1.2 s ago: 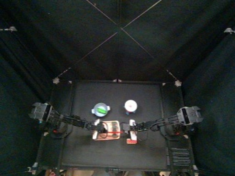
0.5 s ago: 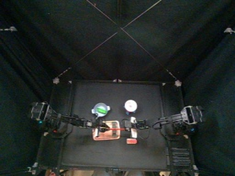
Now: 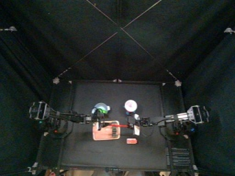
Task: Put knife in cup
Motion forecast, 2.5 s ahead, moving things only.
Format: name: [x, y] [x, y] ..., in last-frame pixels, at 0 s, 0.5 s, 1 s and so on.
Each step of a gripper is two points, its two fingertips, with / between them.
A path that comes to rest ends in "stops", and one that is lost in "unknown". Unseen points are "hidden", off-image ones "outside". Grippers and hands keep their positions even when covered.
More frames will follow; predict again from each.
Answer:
red plastic knife: [118, 126] [121, 121] [127, 109] [132, 109] [133, 108] [133, 107]
robot's left gripper: [111, 118]/[111, 126] [109, 105]/[111, 112] [103, 99]/[106, 106] [101, 100]/[103, 107] stops
robot's right gripper: [126, 128]/[126, 127] [129, 125]/[129, 124] [134, 115]/[135, 114] [141, 111]/[142, 110] [141, 111]/[142, 111] [139, 110]/[142, 108]

